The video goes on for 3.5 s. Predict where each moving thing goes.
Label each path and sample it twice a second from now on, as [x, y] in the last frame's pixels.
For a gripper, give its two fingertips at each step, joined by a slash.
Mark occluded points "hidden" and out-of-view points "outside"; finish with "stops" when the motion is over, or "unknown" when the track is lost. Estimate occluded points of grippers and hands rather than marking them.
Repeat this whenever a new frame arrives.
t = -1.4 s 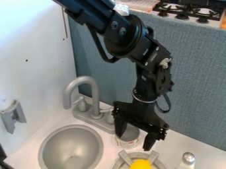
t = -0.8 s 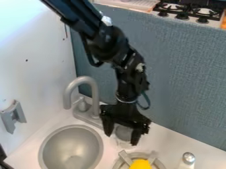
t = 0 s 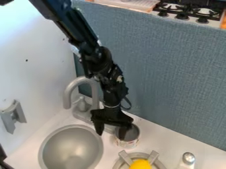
small tin can: [127, 136] [127, 136] [127, 136] [137, 136] [163, 139] [170, 143] stops
black robot gripper: [100, 135]/[121, 140] [104, 134]/[125, 139] [105, 133]/[124, 136] [122, 133]/[142, 136] [148, 137]/[168, 141] [151, 137]/[172, 144] [153, 132]/[176, 144] [156, 127]/[181, 145]

